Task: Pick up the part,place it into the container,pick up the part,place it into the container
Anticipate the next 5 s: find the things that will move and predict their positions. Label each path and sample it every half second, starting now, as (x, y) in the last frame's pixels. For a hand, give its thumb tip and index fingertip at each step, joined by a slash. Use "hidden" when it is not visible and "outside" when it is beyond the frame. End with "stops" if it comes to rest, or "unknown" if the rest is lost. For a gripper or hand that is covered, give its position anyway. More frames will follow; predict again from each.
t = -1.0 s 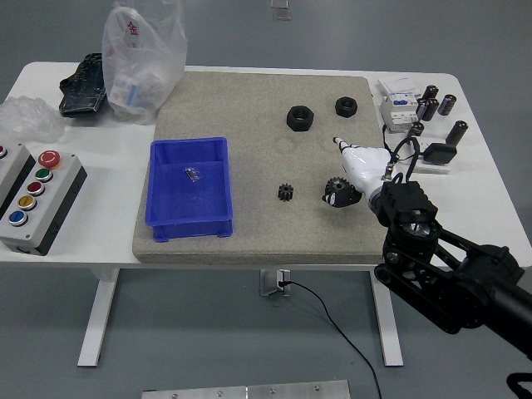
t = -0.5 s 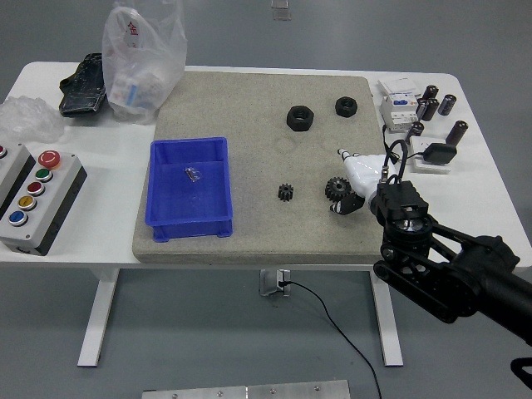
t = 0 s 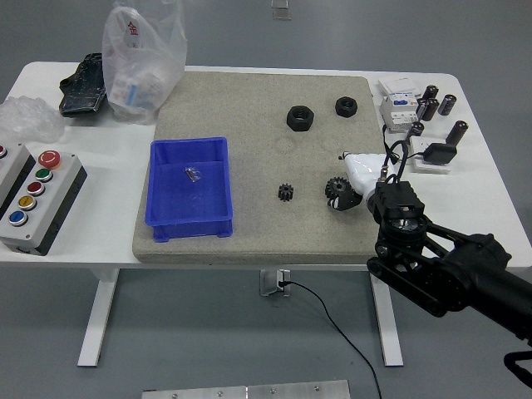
large black gear: (338, 189) (338, 189) (336, 190) (305, 172) (199, 198) (146, 214) stops
small black gear: (285, 192) (285, 192) (285, 192) (285, 192) hidden hidden (285, 192) (285, 192) (285, 192) (281, 185) (235, 169)
blue plastic bin: (190, 189) (190, 189) (190, 189) (190, 189) (190, 189) (172, 191) stops
white and black robot hand: (329, 202)/(340, 158) (324, 206)/(332, 168) (324, 202)/(330, 178) (297, 182)/(299, 158) (204, 173)/(202, 150) (185, 160)/(181, 150) (267, 169)/(263, 156) (272, 201)/(279, 165) (281, 206)/(284, 180) (281, 196)/(280, 176) (240, 177)/(233, 159)

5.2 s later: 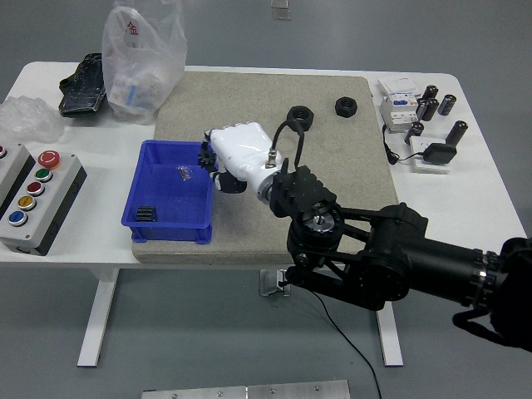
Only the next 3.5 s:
small black gear: (206, 160) (179, 163) (189, 187) (188, 211) (180, 218) stops
white and black robot hand: (212, 169)/(204, 150) (184, 172)/(176, 151) (194, 196)/(186, 176) (190, 213)/(183, 188) (173, 203)/(179, 158) (224, 131)/(250, 81) (326, 77)/(354, 43) (429, 57)/(448, 44)

